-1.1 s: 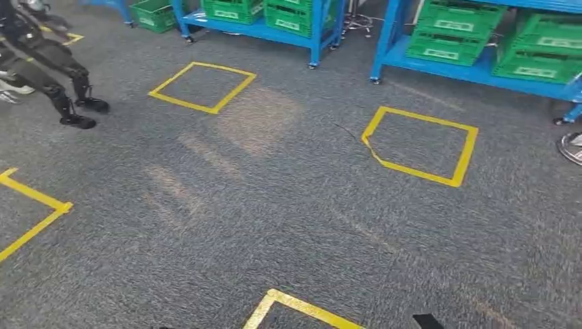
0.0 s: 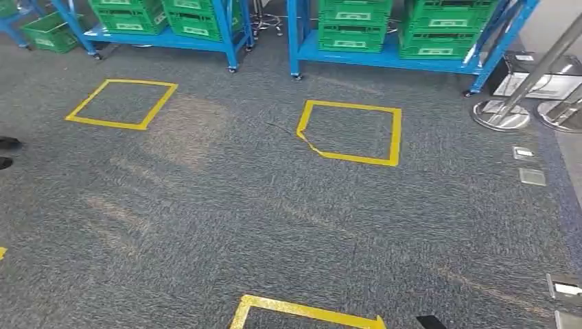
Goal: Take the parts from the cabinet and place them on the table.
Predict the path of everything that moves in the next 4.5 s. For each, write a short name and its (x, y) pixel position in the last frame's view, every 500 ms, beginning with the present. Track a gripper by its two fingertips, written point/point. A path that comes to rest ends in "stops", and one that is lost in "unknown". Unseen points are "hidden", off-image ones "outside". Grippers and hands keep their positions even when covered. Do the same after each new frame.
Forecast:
left gripper: outside (182, 327)/(172, 327) (184, 328)/(174, 327) outside outside outside outside outside (210, 327)/(199, 327) (260, 327)/(250, 328)

